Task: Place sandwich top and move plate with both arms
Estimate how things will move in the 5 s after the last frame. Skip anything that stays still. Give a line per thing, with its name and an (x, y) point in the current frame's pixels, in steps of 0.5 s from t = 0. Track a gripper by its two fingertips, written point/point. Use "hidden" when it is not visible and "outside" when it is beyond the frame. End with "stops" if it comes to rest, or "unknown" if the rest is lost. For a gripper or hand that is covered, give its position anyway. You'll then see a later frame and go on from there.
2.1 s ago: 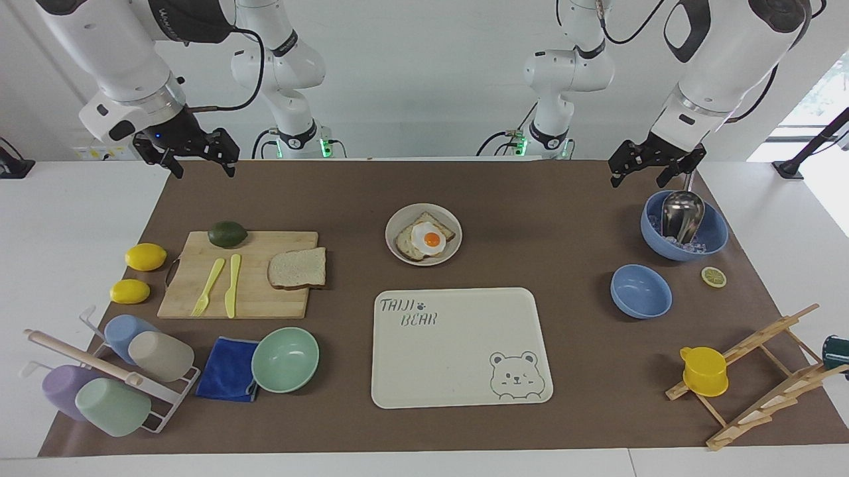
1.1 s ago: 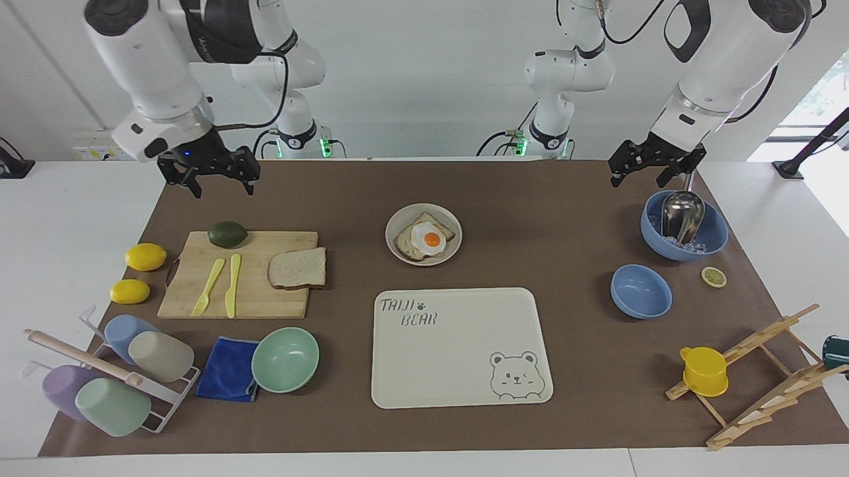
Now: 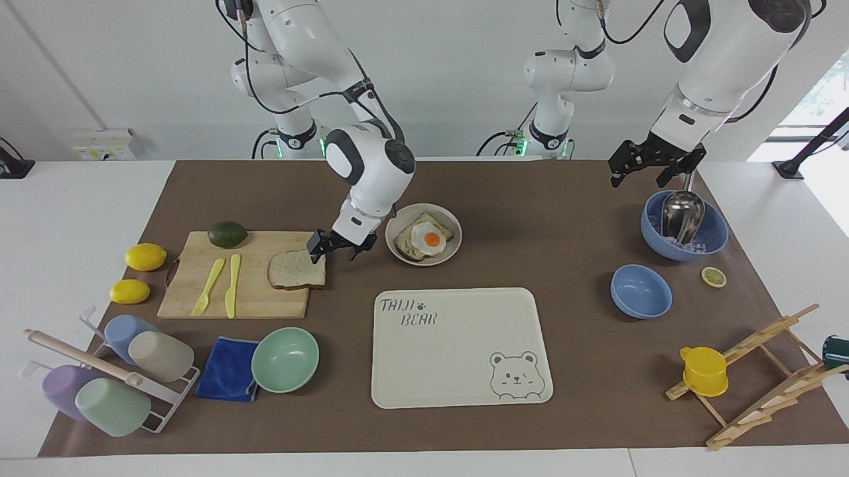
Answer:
plain bread slice: (297, 268) (297, 268) (297, 268) (297, 268) (297, 266) (339, 232) (393, 211) (409, 216) (413, 219) (413, 222) (418, 226)
robot's right gripper: (314, 261)/(347, 259) (300, 273)/(333, 272) (301, 271)/(332, 271) (304, 271)/(324, 271) (308, 267)/(313, 268) (343, 229)/(347, 229) (408, 200)/(411, 200) (418, 210)/(421, 210) (421, 213)/(425, 213) (420, 216)/(424, 216) (427, 221)/(432, 221)

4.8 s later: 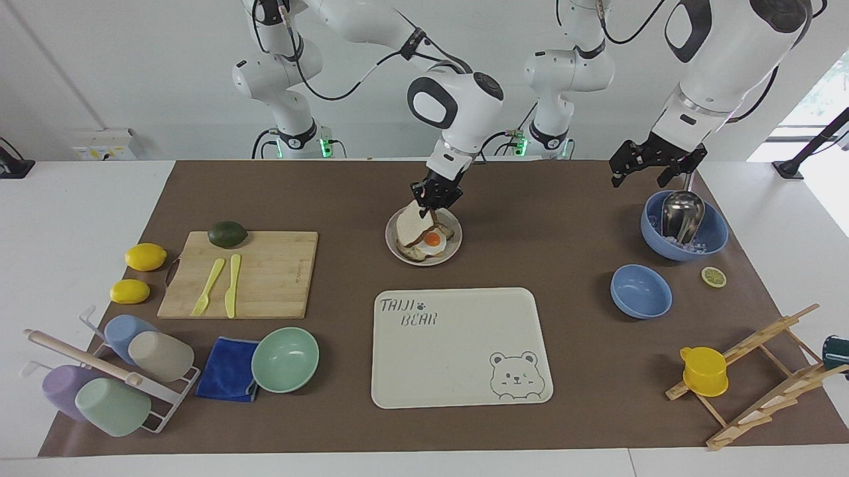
robot's left gripper: (618, 184)/(661, 184) (624, 185)/(666, 184) (632, 185)/(673, 183) (631, 186)/(672, 184) (607, 199)/(645, 199) (555, 224)/(592, 224) (521, 243)/(556, 244) (495, 244)/(529, 246) (487, 246)/(521, 248) (464, 246)/(496, 249) (455, 241)/(485, 244)
robot's right gripper: (423, 217)/(426, 217) (426, 224)/(443, 224) (426, 222)/(457, 221) (365, 213)/(405, 214) (274, 192)/(319, 195) (215, 159)/(263, 158) (206, 150)/(256, 150) (203, 164)/(252, 162) (197, 161)/(245, 161) (186, 160)/(234, 161) (183, 159)/(231, 160)

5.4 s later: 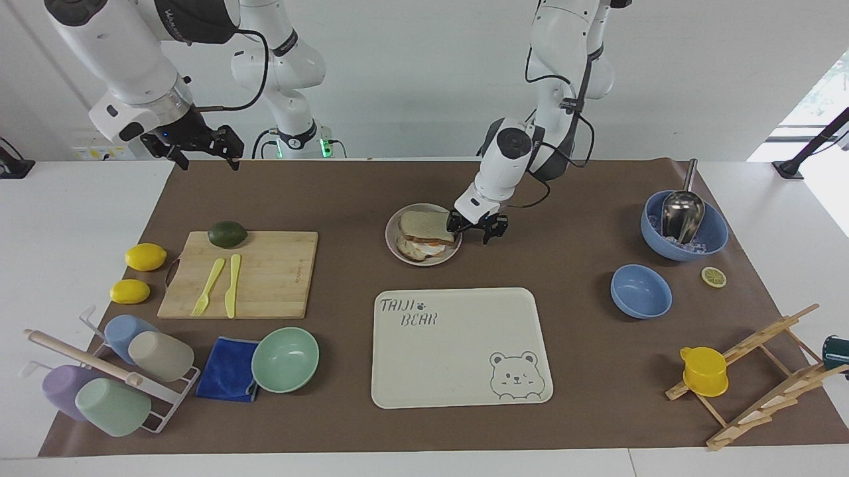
plain bread slice: (427, 227) (424, 227) (423, 227) (423, 229) (434, 234) (451, 254) (466, 298) (463, 325) (455, 323) stops
round beige plate: (423, 235) (423, 235) (423, 235) (424, 237) (436, 242) (455, 263) (470, 306) (467, 332) (459, 330) stops
bread slice with fried egg: (424, 237) (424, 237) (424, 238) (424, 241) (436, 248) (455, 270) (470, 314) (467, 339) (458, 337) stops
robot's left gripper: (453, 240)/(481, 243) (454, 240)/(473, 242) (458, 239)/(460, 239) (458, 238)/(459, 238) (464, 237)/(466, 237) (499, 252)/(500, 252) (517, 304)/(519, 304) (511, 326)/(512, 326) (498, 326)/(499, 326) (498, 326)/(507, 327) (511, 324)/(544, 325)

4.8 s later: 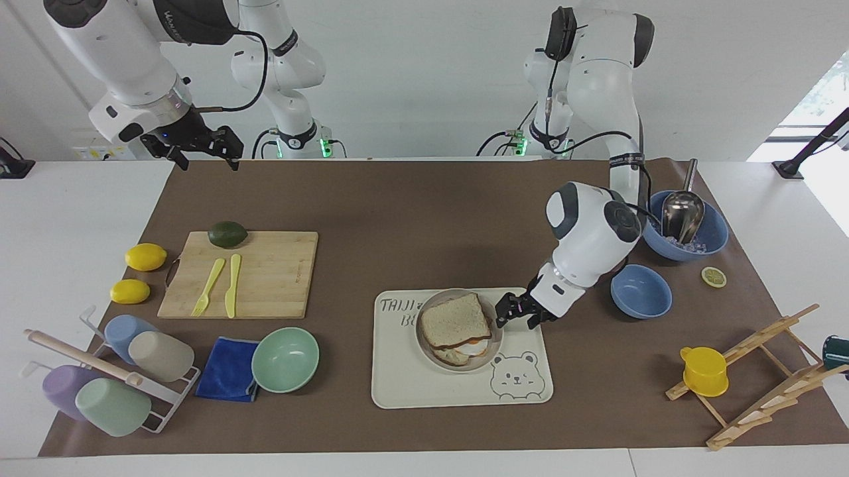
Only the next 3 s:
robot's left gripper: (501, 325)/(529, 327) (541, 314)/(573, 313) (611, 244)/(652, 241) (628, 186)/(670, 182) (613, 185)/(653, 182) (617, 179)/(658, 178) (619, 179)/(661, 178)

